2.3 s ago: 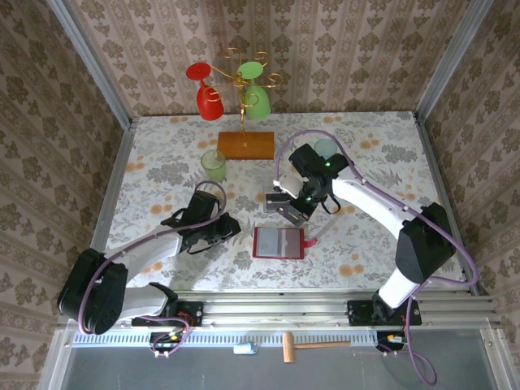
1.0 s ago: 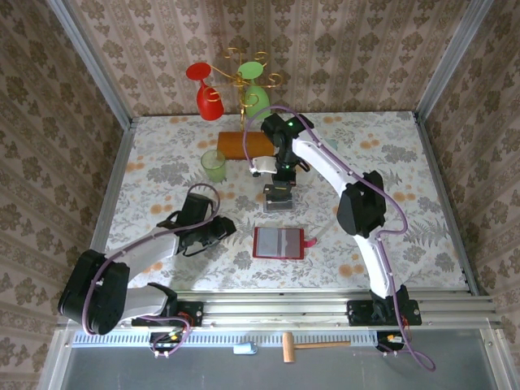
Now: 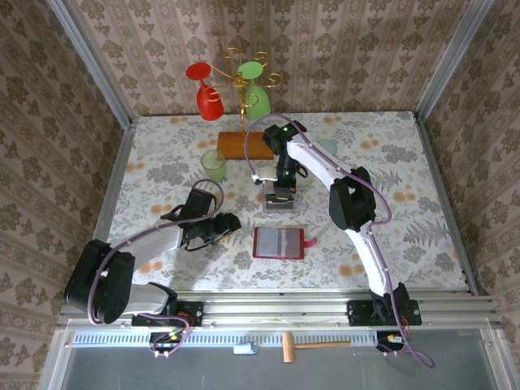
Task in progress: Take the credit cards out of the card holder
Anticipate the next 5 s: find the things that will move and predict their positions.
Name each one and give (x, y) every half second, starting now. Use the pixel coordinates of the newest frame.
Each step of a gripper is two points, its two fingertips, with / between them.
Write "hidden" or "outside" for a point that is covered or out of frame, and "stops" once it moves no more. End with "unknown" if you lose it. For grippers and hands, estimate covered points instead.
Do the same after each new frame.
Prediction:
robot's left gripper: (228, 234)/(239, 227) (229, 233)/(239, 226) (231, 232)/(241, 225) (239, 230)/(249, 224) (249, 229)/(256, 225) (254, 241)/(256, 239) (255, 242)/(256, 242) stops
robot's right gripper: (282, 198)/(282, 198) (280, 198)/(281, 196) (282, 187)/(283, 184) (289, 206)/(291, 203) (292, 219)/(295, 218) (287, 229)/(290, 230) (279, 233)/(283, 234) (272, 239)/(277, 240) stops

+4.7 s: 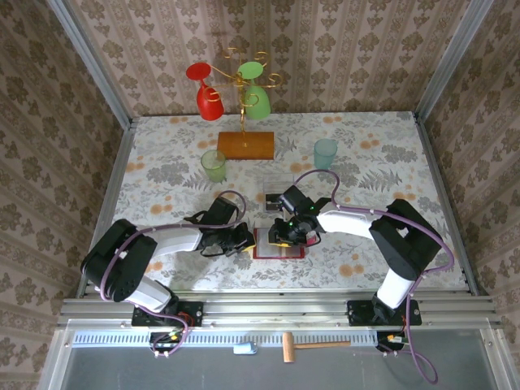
robot's left gripper: (254, 244)/(254, 244) (254, 244)/(254, 244) (253, 242)/(254, 241) (256, 238)/(261, 236) (260, 242)/(265, 239) (260, 240)/(265, 237) (261, 244)/(266, 241) (262, 245)/(266, 242) (264, 243)/(268, 241) (266, 238)/(270, 236) (274, 232)/(278, 229)
robot's right gripper: (271, 242)/(277, 243) (272, 242)/(279, 244) (274, 243)/(280, 244) (275, 244)/(281, 245) (275, 243)/(281, 244) (275, 243)/(281, 244) (275, 243)/(281, 244) (275, 243)/(281, 244) (275, 243)/(281, 244) (278, 237)/(284, 238) (296, 229)/(302, 231)

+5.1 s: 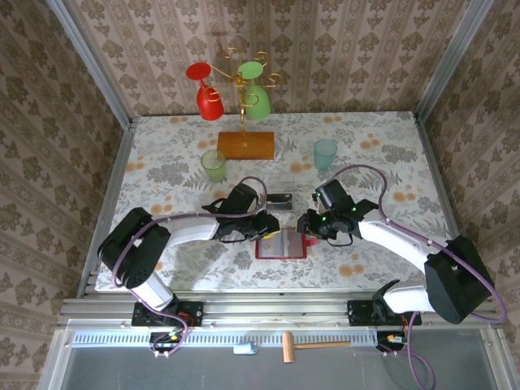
robot's left gripper: (276, 232)/(280, 229) (284, 235)/(288, 233) (286, 236)/(293, 232) (287, 233)/(297, 228) (283, 234)/(292, 229) (273, 234)/(281, 228) (265, 238)/(271, 233) (266, 236)/(269, 234) (268, 236)/(268, 235) (267, 240)/(268, 240) (266, 242)/(267, 241)
robot's right gripper: (299, 229)/(305, 231) (304, 231)/(311, 233) (307, 233)/(313, 235) (307, 232)/(313, 235) (306, 233)/(313, 235) (299, 234)/(306, 237) (286, 237)/(292, 239) (281, 240)/(287, 241) (277, 239)/(282, 240) stops

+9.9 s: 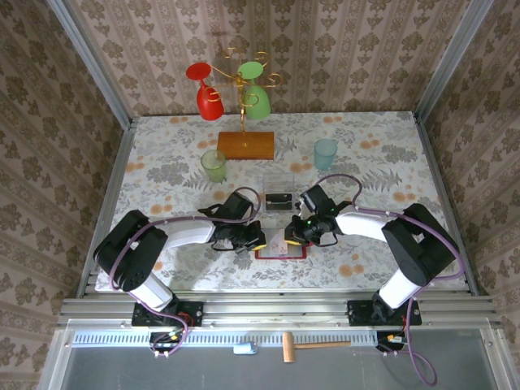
pale pink credit card: (279, 242) (288, 243) (290, 242) (289, 242) (288, 241) (289, 238) (290, 233) (288, 221) (286, 207) (283, 194) (281, 188)
robot's left gripper: (264, 244)/(264, 244) (264, 244)/(264, 244) (264, 244)/(264, 244) (264, 244)/(264, 244) (264, 244)/(264, 244) (264, 243)/(264, 243) (256, 232)/(256, 232) (246, 230)/(246, 230) (244, 229)/(244, 229) (241, 227)/(241, 227) (234, 224)/(235, 224)
robot's right gripper: (286, 239)/(287, 239) (294, 240)/(296, 240) (296, 239)/(297, 239) (293, 236)/(296, 237) (293, 239)/(295, 239) (293, 238)/(294, 238) (296, 231)/(296, 231) (296, 219)/(296, 219) (296, 209)/(296, 209) (287, 190)/(287, 190) (282, 178)/(282, 178)

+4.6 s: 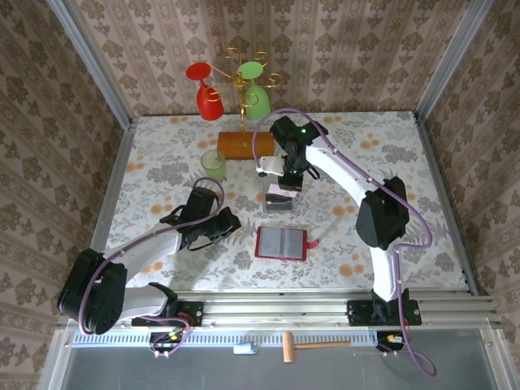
robot's left gripper: (240, 225)/(240, 225) (234, 225)/(234, 224) (231, 224)/(231, 224) (229, 226)/(229, 226) (228, 226)/(228, 226) (231, 227)/(231, 227) (243, 231)/(244, 231) (256, 229)/(256, 229) (256, 228)/(256, 228) (256, 229)/(256, 229) (256, 233)/(256, 233)
robot's right gripper: (285, 187)/(285, 187) (281, 177)/(281, 177) (281, 179)/(281, 179) (281, 188)/(281, 188) (280, 189)/(280, 185) (280, 180)/(281, 174) (279, 195)/(283, 192) (288, 219)/(292, 218) (288, 239)/(294, 239) (287, 238)/(292, 238) (285, 236)/(290, 236)

